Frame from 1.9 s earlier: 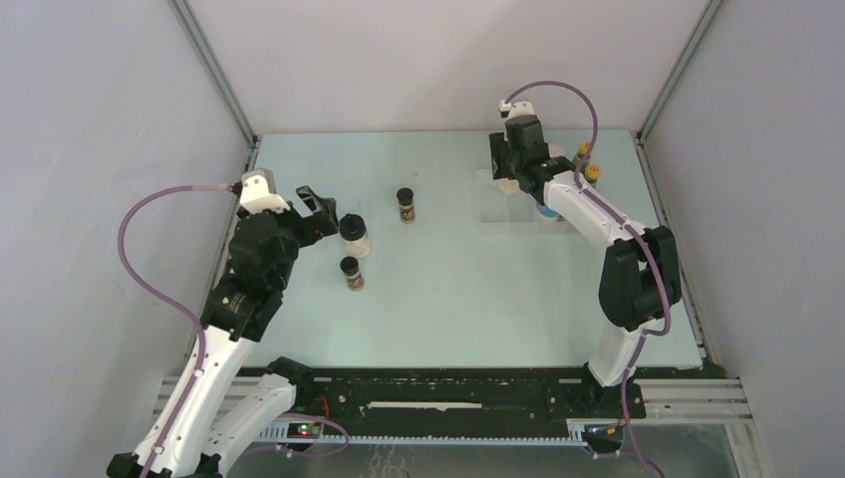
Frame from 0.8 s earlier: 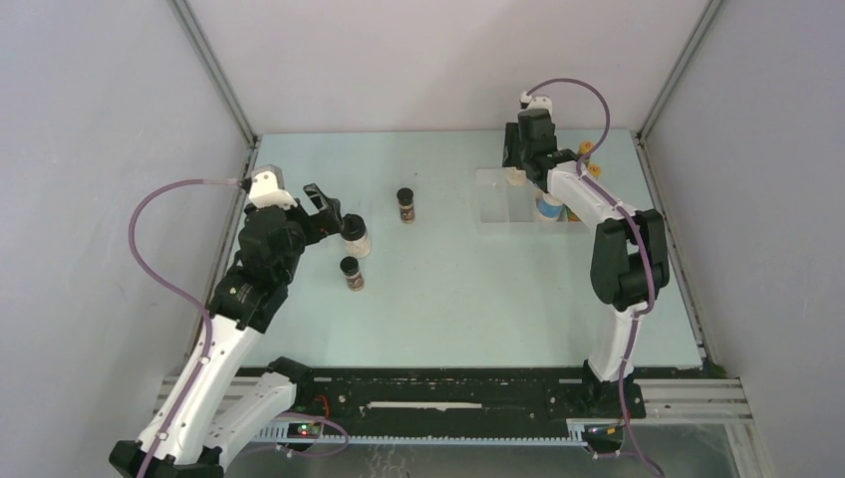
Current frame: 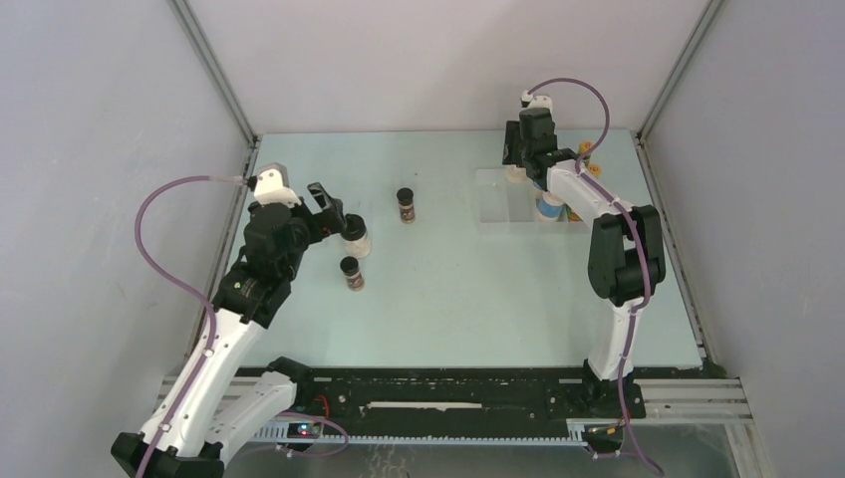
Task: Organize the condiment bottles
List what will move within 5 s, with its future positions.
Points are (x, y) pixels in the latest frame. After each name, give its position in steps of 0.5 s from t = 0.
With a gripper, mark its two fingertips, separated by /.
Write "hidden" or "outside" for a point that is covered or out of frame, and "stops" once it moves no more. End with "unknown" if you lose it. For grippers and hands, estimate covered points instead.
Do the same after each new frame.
white shaker bottle with black cap: (518, 158) (518, 160) (519, 163) (519, 167) (518, 176) stops
robot's right gripper: (512, 152)/(535, 153) (511, 153)/(534, 154) (512, 158)/(535, 159) (513, 163)/(536, 163) (513, 170)/(536, 171) (511, 176)/(534, 176) (510, 168)/(532, 169) (509, 167)/(532, 167) (505, 167)/(532, 167) (505, 156)/(533, 155) (468, 148)/(497, 140)

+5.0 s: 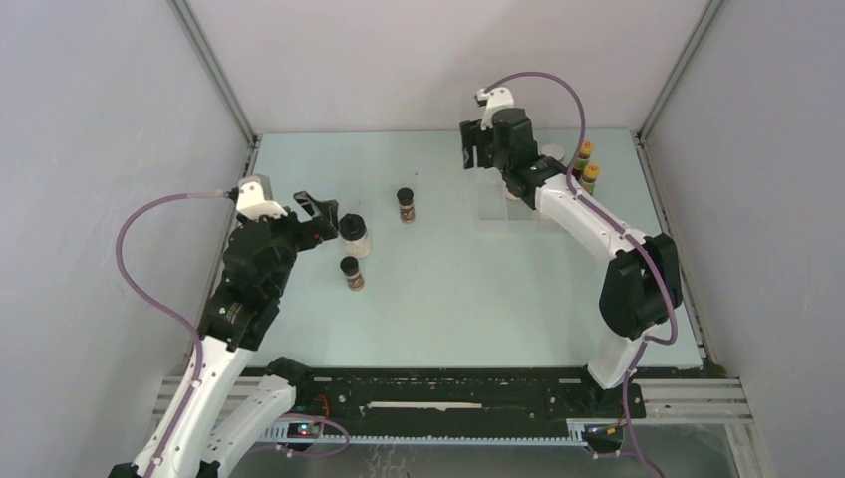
robot's left gripper: (295, 212)/(333, 201) (282, 216)/(319, 209) (285, 222)/(322, 221) (292, 223)/(328, 229) (291, 222)/(328, 231) (292, 220)/(328, 231) (291, 220)/(328, 230) (294, 220)/(330, 230) stops
robot's right gripper: (464, 149)/(493, 141) (388, 208)/(409, 187) (349, 244)/(366, 219) (342, 242)/(358, 217) (342, 232)/(361, 204) (342, 232)/(359, 205) (340, 234)/(357, 208) (342, 232)/(359, 206) (343, 232)/(359, 207) (345, 235)/(360, 213) (347, 230)/(357, 214)

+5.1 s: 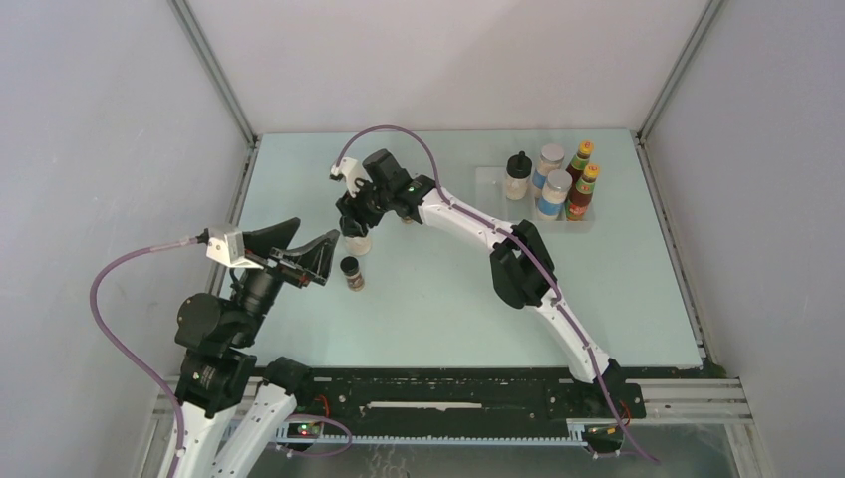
white shaker bottle with black cap: (355, 234) (382, 222) (429, 200) (476, 177) (501, 178) (514, 182) (522, 185) (522, 182) (519, 186) (520, 188) (520, 194)
robot's right gripper: (347, 230)/(358, 214) (356, 224)/(368, 206) (379, 195)/(397, 177) (462, 170)/(485, 160) (490, 173)/(515, 167) (502, 174)/(527, 170) (516, 173)/(541, 172) (515, 173)/(539, 173) (512, 176)/(535, 176) (513, 177)/(537, 177) (511, 184)/(535, 184)

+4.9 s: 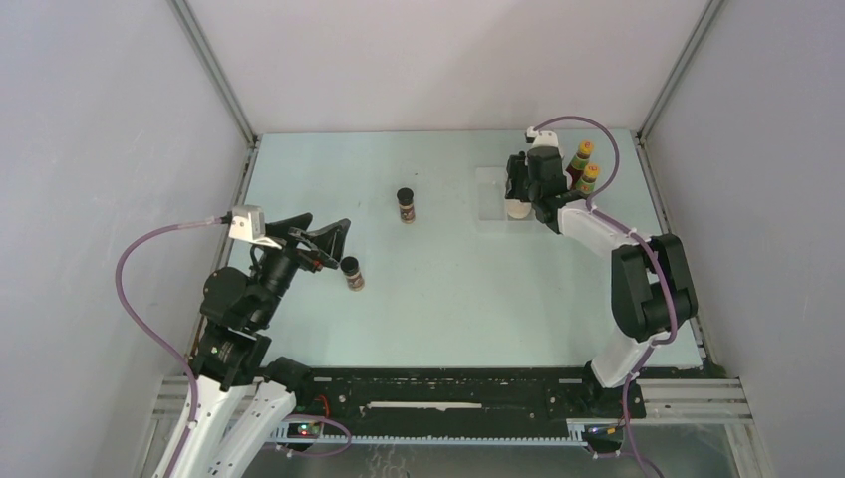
robot's right gripper: (512, 183)/(535, 184) (511, 186)/(534, 186) (511, 187)/(534, 188) (509, 186)/(536, 187) (508, 181)/(536, 181) (474, 154)/(504, 147) (416, 183)/(441, 168) (389, 197)/(412, 180) (385, 202)/(407, 185) (390, 199)/(412, 183) (391, 198)/(413, 182)

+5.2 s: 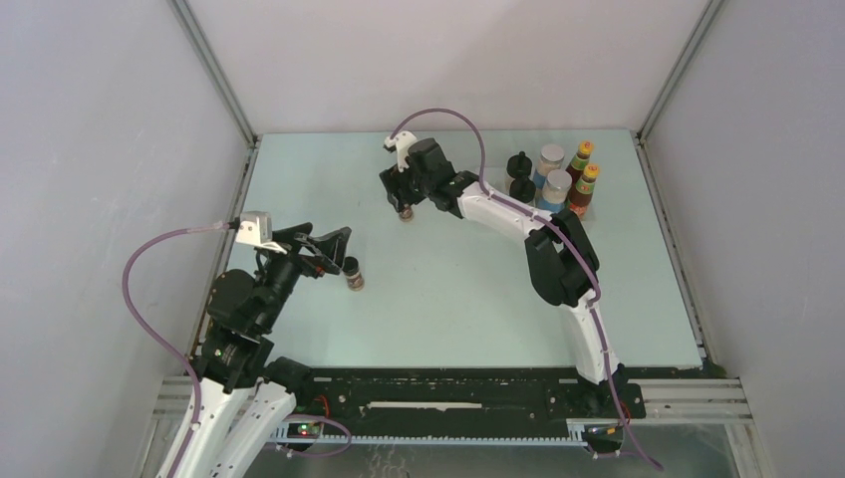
small brown spice jar with black lid: (405, 205) (405, 205) (405, 203) (405, 202) (407, 200) (414, 191) (435, 173) (470, 166) (488, 168) stops
robot's right gripper: (391, 198)/(413, 182) (392, 200)/(414, 184) (398, 196)/(412, 186) (399, 193)/(411, 186) (400, 193)/(412, 185) (404, 185)/(416, 177) (428, 162)/(442, 155) (465, 151)/(480, 147) (484, 160)/(500, 156) stops

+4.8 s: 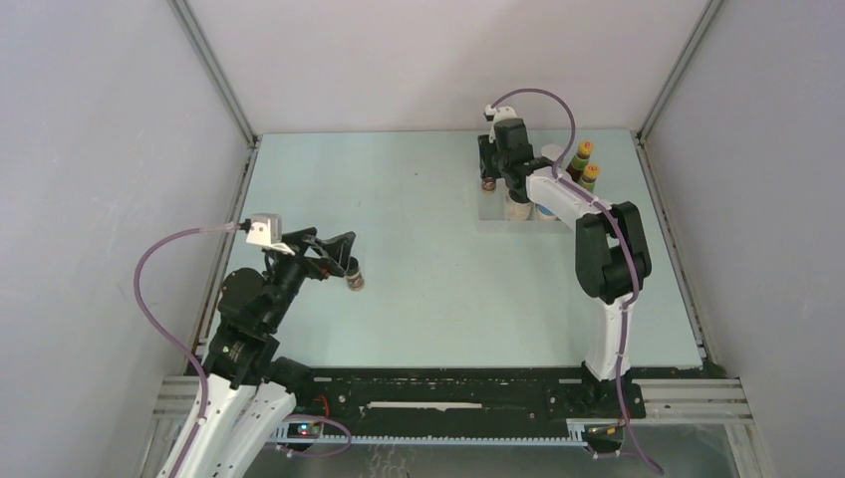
robot's right gripper: (485, 165)/(500, 162) (485, 162)/(500, 159) (485, 163)/(499, 160) (485, 164)/(499, 161) (484, 165)/(499, 162) (484, 163)/(498, 161) (484, 164)/(498, 162) (480, 164)/(503, 161) (477, 165)/(502, 161) (468, 159)/(494, 152) (448, 167)/(477, 155)

